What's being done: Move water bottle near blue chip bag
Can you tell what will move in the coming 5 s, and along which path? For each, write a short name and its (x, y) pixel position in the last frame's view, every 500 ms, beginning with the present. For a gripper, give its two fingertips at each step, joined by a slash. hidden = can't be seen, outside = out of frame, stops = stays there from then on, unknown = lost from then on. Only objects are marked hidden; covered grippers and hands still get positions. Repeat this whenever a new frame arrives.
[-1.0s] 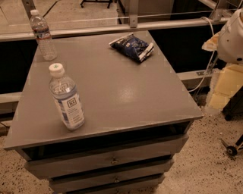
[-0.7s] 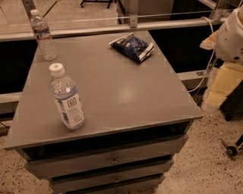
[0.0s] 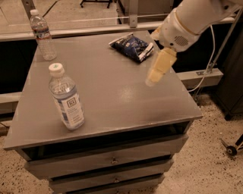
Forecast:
clear water bottle with red-striped label: (43, 36) (43, 36) (43, 36) (43, 36) (43, 36) (43, 36) (43, 36) (43, 36) (43, 36) (59, 28) (79, 18)
robot gripper with yellow fingers: (149, 84)/(151, 36) (128, 76)/(133, 34) (126, 75)/(132, 32) (99, 62)/(110, 25) (74, 55)/(90, 21) (53, 50)/(71, 18) (39, 47)/(58, 19) (30, 43)/(47, 21) (30, 36)/(40, 26) (48, 27)/(56, 20) (68, 16)/(76, 10)

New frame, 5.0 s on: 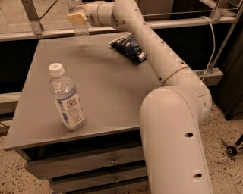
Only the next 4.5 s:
clear water bottle with red-striped label: (79, 18) (95, 16) (107, 18) (109, 21) (110, 23) stops
robot gripper with yellow fingers: (68, 16)/(76, 10) (85, 15)/(92, 9) (98, 16)/(105, 10) (100, 19)/(107, 13) (101, 20)/(108, 14) (100, 22)/(110, 13) (99, 25)/(114, 9) (101, 27)/(118, 6) (105, 33)/(122, 5) (123, 35)/(140, 7)

